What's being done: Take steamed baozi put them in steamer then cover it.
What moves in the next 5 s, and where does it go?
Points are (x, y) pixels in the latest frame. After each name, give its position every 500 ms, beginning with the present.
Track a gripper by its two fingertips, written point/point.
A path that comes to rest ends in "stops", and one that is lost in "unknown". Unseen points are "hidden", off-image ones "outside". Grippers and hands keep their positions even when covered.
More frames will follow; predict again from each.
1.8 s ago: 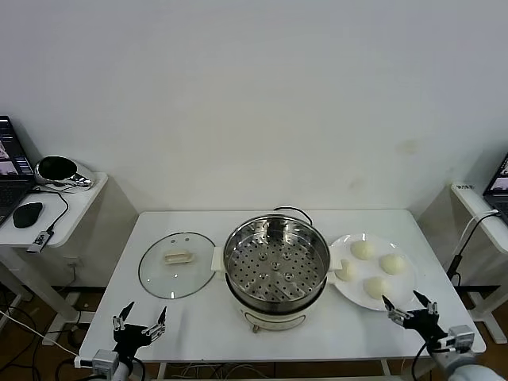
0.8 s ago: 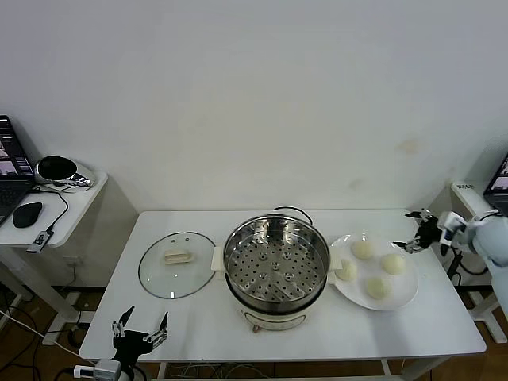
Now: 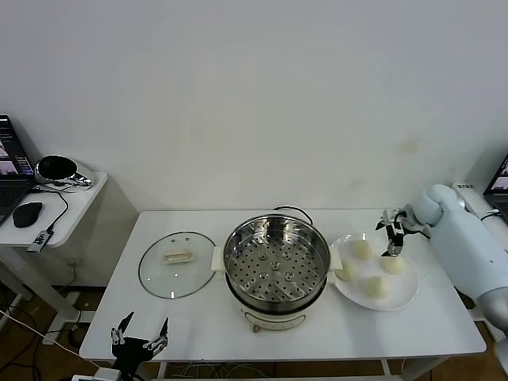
white baozi: (363, 249) (363, 249) (363, 249) (362, 249) (364, 242) (349, 224) (306, 201) (287, 211) (274, 229) (271, 236) (270, 239)
right gripper: (381, 256)/(375, 229) (376, 258)/(370, 233) (370, 260)/(364, 236) (365, 260)/(361, 238) (365, 251)/(362, 233) (352, 232)/(346, 215) (313, 208)/(300, 192) (297, 214)/(279, 203) (287, 227)/(264, 221) (284, 235)/(261, 230) (284, 240)/(257, 229)

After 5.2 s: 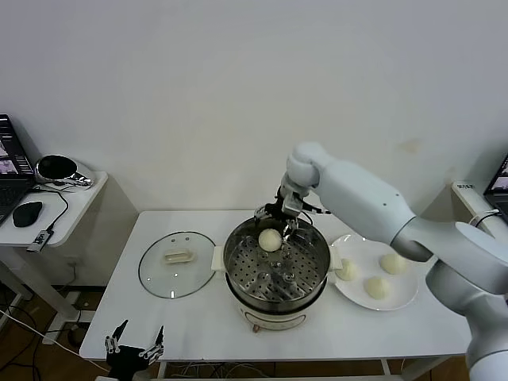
white baozi: (346, 270) (346, 270) (346, 270) (346, 270) (346, 270) (346, 270) (346, 270) (346, 270) (347, 267) (351, 251) (338, 237)
left gripper: (128, 319)/(164, 325) (129, 315)/(164, 322) (134, 314)/(168, 322) (136, 317)/(171, 325) (137, 320)/(171, 327) (139, 321)/(172, 329) (138, 323)/(172, 330) (138, 323)/(172, 330) (139, 321)/(173, 329) (139, 315)/(173, 322) (136, 307)/(170, 314)
right gripper: (286, 240)/(256, 226) (300, 218)/(271, 199) (349, 228)/(334, 200) (364, 252)/(356, 224) (355, 271)/(348, 244) (352, 278)/(346, 252) (351, 281)/(346, 256) (348, 282)/(344, 258) (348, 277)/(344, 256) (352, 261)/(349, 241) (341, 247)/(338, 227)

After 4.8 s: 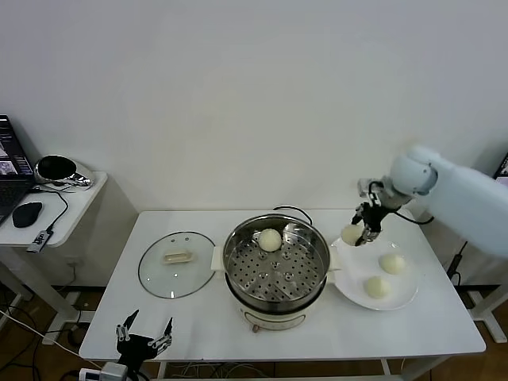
white baozi: (352, 234) (316, 241) (279, 248) (255, 254) (248, 260) (243, 264) stops
left gripper: (139, 310)/(172, 317) (132, 304)/(166, 311) (125, 299)/(160, 305) (121, 295)/(157, 301) (123, 295)/(159, 300) (125, 295)/(161, 300) (129, 300)/(164, 306) (132, 306)/(167, 312) (133, 311)/(168, 317) stops
right gripper: (356, 244)/(352, 224) (320, 251)/(316, 231) (284, 257)/(280, 237) (260, 262)/(257, 242) (255, 265)/(252, 242) (262, 260)/(258, 235) (321, 230)/(311, 202) (379, 260)/(367, 232) (384, 287)/(374, 259) (381, 295)/(371, 268) (381, 295)/(373, 270)

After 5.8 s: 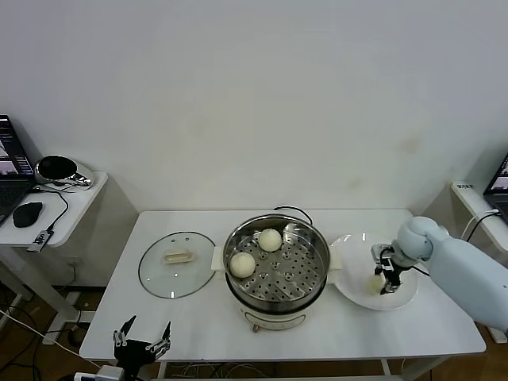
white baozi: (378, 284) (367, 252) (327, 224) (291, 235) (277, 261) (274, 280) (273, 287) stops
left gripper: (136, 315)/(170, 321) (136, 310)/(170, 316) (132, 307)/(167, 312) (128, 306)/(165, 310) (128, 305)/(165, 309) (128, 303)/(165, 307) (130, 302)/(167, 306) (133, 301)/(170, 305) (135, 302)/(171, 307) (135, 305)/(171, 311) (136, 307)/(172, 312)
right gripper: (380, 294)/(375, 274) (370, 261)/(365, 241) (334, 231)/(322, 214) (304, 235)/(282, 227) (290, 257)/(266, 256) (286, 275)/(262, 277) (299, 270)/(274, 265) (321, 252)/(295, 234) (353, 242)/(333, 215) (382, 251)/(371, 224) (392, 266)/(381, 241)

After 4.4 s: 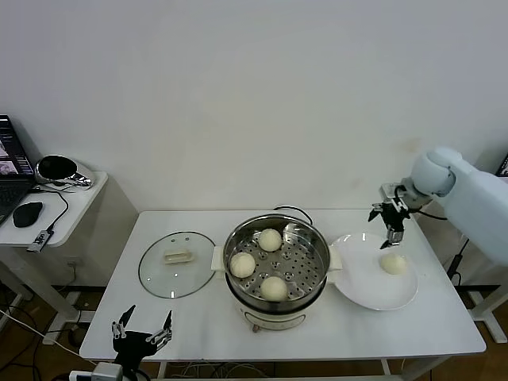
white baozi: (393, 264) (393, 264) (393, 264) (393, 264) (393, 264) (393, 263) (393, 253) (371, 225) (329, 221) (308, 242) (302, 255)
left gripper: (135, 305)/(171, 310) (136, 306)/(171, 312) (136, 308)/(172, 313) (136, 309)/(172, 314) (137, 310)/(172, 316) (138, 310)/(174, 316) (140, 307)/(175, 313) (138, 300)/(174, 306) (133, 294)/(169, 300) stops
right gripper: (380, 248)/(368, 221) (391, 264)/(379, 238) (396, 272)/(385, 247) (398, 275)/(388, 250) (398, 276)/(389, 251) (397, 274)/(389, 253) (395, 262)/(390, 244) (372, 235)/(369, 215) (332, 232)/(328, 211) (312, 252)/(308, 232) (306, 265)/(302, 244)

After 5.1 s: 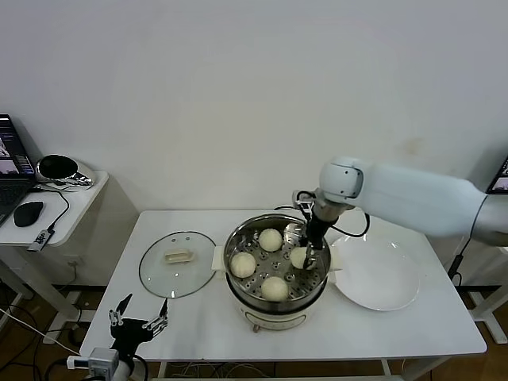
left gripper: (132, 294)/(167, 298) (132, 294)/(167, 299) (133, 290)/(168, 294) (139, 271)/(172, 276) (140, 252)/(171, 260) (141, 245)/(167, 257) (154, 242)/(167, 258) (159, 240)/(168, 258) (161, 240)/(169, 258) (162, 237)/(170, 257) (164, 232)/(172, 255)
right gripper: (305, 268)/(302, 245) (302, 271)/(298, 247) (302, 248)/(299, 219) (310, 194)/(322, 168) (344, 181)/(370, 167) (377, 214)/(406, 212) (386, 245)/(416, 247) (388, 256)/(418, 258) (388, 261)/(418, 264) (387, 265)/(417, 268) (386, 269)/(416, 271)

